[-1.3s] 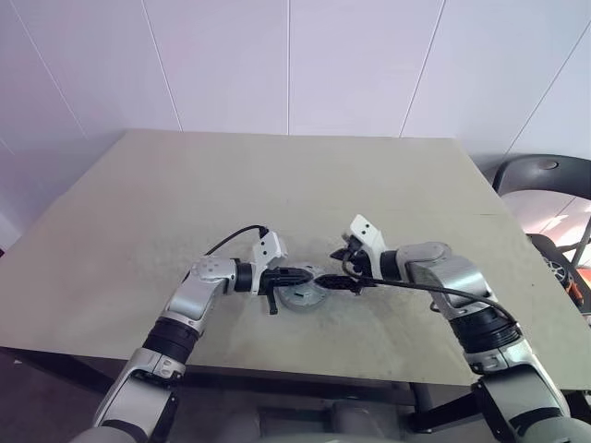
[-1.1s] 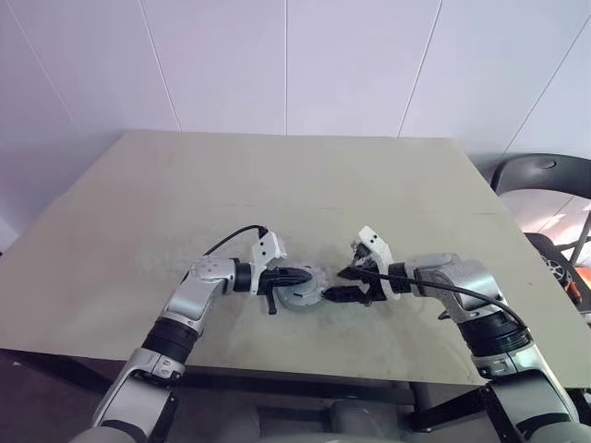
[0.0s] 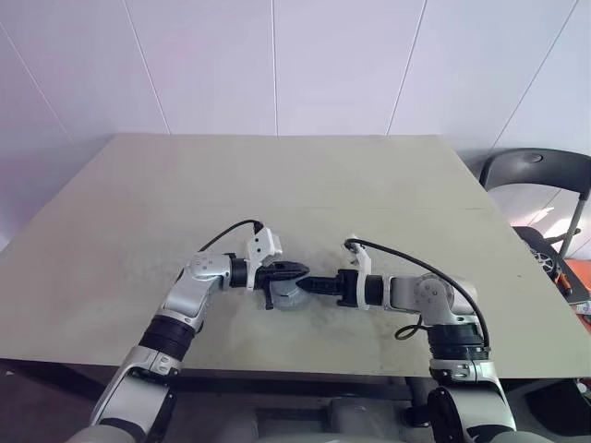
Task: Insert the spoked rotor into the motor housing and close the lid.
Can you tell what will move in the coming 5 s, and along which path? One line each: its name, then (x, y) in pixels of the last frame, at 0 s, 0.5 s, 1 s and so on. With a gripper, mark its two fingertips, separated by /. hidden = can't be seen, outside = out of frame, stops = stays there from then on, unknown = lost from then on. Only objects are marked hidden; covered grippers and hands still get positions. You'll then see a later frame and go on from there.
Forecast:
round grey motor housing with lid: (289, 284) (284, 283) (279, 274) (284, 245) (287, 213) (274, 212) (268, 213) (267, 212) (243, 213) (199, 222) (192, 229)
left gripper: (309, 269)/(306, 273) (309, 254)/(306, 259) (296, 224)/(293, 229) (267, 189)/(265, 197) (252, 178)/(251, 187) (268, 186)/(266, 196) (271, 189)/(268, 200) (266, 187)/(263, 198) (237, 190)/(236, 200) (187, 203)/(188, 212) (176, 206)/(179, 215)
right gripper: (295, 282)/(299, 285) (295, 280)/(299, 283) (294, 268)/(297, 271) (299, 238)/(302, 244) (304, 208)/(306, 218) (294, 206)/(297, 219) (289, 206)/(293, 220) (288, 204)/(291, 219) (287, 202)/(290, 217) (284, 203)/(285, 217) (282, 206)/(284, 220)

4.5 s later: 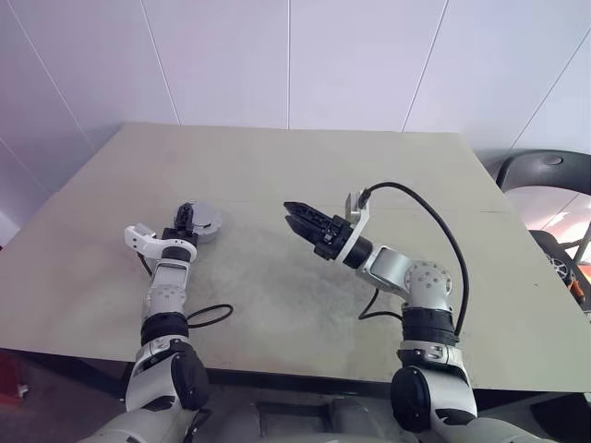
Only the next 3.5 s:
round grey motor housing with lid: (199, 222) (192, 229) (189, 233) (191, 233) (189, 233) stops
left gripper: (187, 203)/(188, 212) (176, 206)/(179, 215) (174, 202)/(170, 209) (184, 202)/(173, 207) (195, 214)/(195, 220) (210, 212)/(224, 226) (211, 224)/(233, 249) (212, 226)/(235, 251)
right gripper: (284, 203)/(285, 217) (282, 206)/(284, 220) (280, 210)/(282, 222) (279, 212)/(282, 224) (288, 220)/(298, 221) (307, 239)/(330, 217) stops

